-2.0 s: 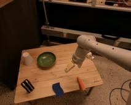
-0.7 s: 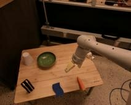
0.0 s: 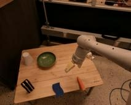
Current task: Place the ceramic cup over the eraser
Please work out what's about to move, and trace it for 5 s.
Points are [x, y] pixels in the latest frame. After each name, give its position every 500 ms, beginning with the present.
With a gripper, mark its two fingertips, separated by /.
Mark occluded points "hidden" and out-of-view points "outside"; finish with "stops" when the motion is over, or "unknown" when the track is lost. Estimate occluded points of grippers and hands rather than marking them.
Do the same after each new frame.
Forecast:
robot's right gripper: [67, 71]/[78, 67] [67, 71]/[78, 67] [64, 67]/[74, 60] [56, 60]/[64, 51] [56, 60]/[64, 51] [49, 56]/[57, 46] [42, 51]/[49, 41] [37, 51]/[42, 42] [31, 57]/[35, 47] [27, 58]/[30, 48] [24, 59]/[27, 49]

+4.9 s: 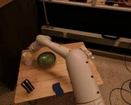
white cup: [28, 59] [28, 59] [29, 58] [32, 55] [37, 57] [38, 59] [33, 60] [26, 68] [21, 74] [21, 77] [21, 79]
robot's right gripper: [24, 59]/[27, 49] [23, 60]/[26, 51] [24, 56]/[25, 54] [27, 49]/[27, 48] [33, 53]/[33, 52] [30, 54]/[30, 53] [24, 55]/[24, 54] [16, 63]/[16, 62] [11, 70]/[11, 69] [10, 75]/[10, 74] [12, 77]/[11, 77]

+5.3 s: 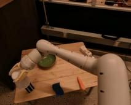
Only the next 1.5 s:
white cup: [21, 80] [24, 82] [26, 84] [29, 89]
robot's right gripper: [12, 80]/[10, 76] [16, 86]/[8, 72] [18, 85]/[10, 70] [18, 85]/[11, 70]

